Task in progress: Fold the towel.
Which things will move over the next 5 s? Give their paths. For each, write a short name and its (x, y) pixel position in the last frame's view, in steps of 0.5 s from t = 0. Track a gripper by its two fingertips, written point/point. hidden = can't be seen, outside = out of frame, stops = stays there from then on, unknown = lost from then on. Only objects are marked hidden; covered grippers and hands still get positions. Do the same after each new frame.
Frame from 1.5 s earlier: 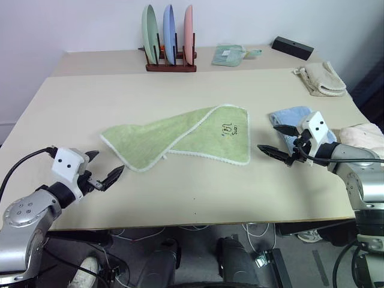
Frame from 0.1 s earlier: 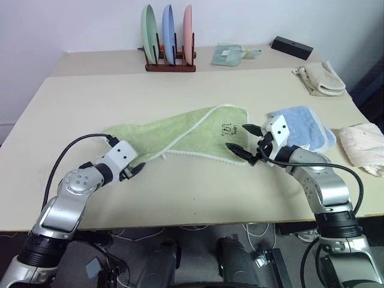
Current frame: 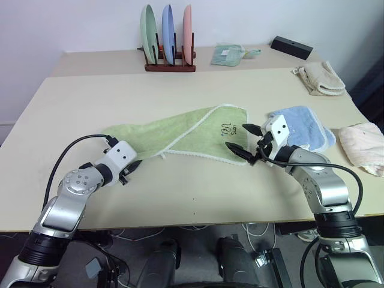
green towel: (182, 137) (177, 141) (171, 145) (169, 143) (171, 136) (131, 45) (164, 141) (166, 152) (162, 153) stops
left gripper: (132, 154)/(142, 160) (116, 160)/(123, 164) (101, 166)/(105, 168) (93, 160)/(96, 162) (90, 138)/(92, 140) (40, 35)/(42, 38) (77, 166)/(80, 167) (81, 164)/(83, 165) (83, 162)/(88, 165) (72, 156)/(90, 163) (56, 142)/(77, 148)
right gripper: (242, 125)/(225, 142) (235, 116)/(225, 136) (228, 108)/(225, 129) (224, 100)/(224, 116) (232, 90)/(232, 96) (255, 10)/(256, 13) (247, 143)/(248, 146) (250, 136)/(251, 139) (234, 122)/(235, 127) (236, 114)/(234, 128) (253, 111)/(241, 131)

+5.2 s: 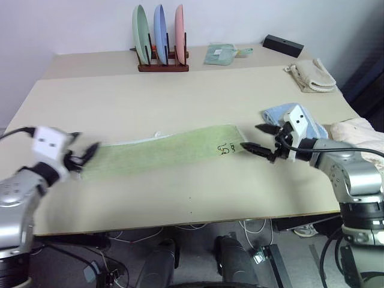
green towel: (163, 153) (163, 153) (172, 151) (186, 148) (186, 150) (181, 151) (181, 151) (181, 151) (181, 151) (176, 151) (170, 151)
left gripper: (81, 133)/(100, 143) (141, 147)/(155, 162) (176, 157)/(187, 174) (176, 157)/(187, 173) (179, 154)/(191, 171) (178, 156)/(191, 172) (175, 157)/(187, 173) (164, 162)/(178, 175) (144, 183)/(163, 179) (130, 174)/(142, 171) (118, 158)/(120, 159)
right gripper: (254, 126)/(240, 144) (238, 132)/(234, 141) (242, 135)/(243, 138) (250, 136)/(251, 139) (225, 145)/(225, 148) (207, 148)/(201, 159) (209, 143)/(204, 152) (207, 144)/(207, 146) (206, 125)/(200, 146) (204, 125)/(197, 152) (202, 131)/(195, 160)

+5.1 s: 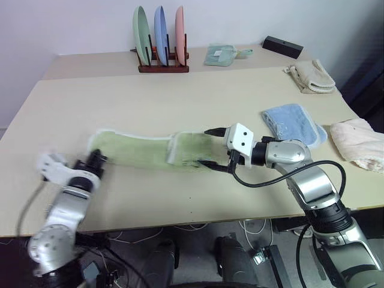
green towel: (152, 149) (158, 151) (162, 152) (162, 153) (161, 154) (161, 154) (162, 155) (169, 154) (129, 127) (65, 146) (50, 153)
left gripper: (97, 149)/(99, 151) (149, 157)/(152, 158) (172, 159)/(181, 166) (151, 145)/(163, 157) (145, 141)/(147, 143) (132, 138)/(140, 140) (135, 142)/(141, 143) (157, 156)/(159, 158) (120, 131)/(122, 132) (63, 153)/(65, 154) (76, 149)/(91, 155)
right gripper: (204, 132)/(197, 161) (207, 134)/(199, 162) (209, 136)/(202, 161) (200, 133)/(196, 148) (181, 139)/(181, 142) (190, 137)/(185, 149) (198, 129)/(189, 153) (199, 131)/(190, 160) (200, 133)/(191, 162) (199, 133)/(191, 162) (218, 123)/(207, 149)

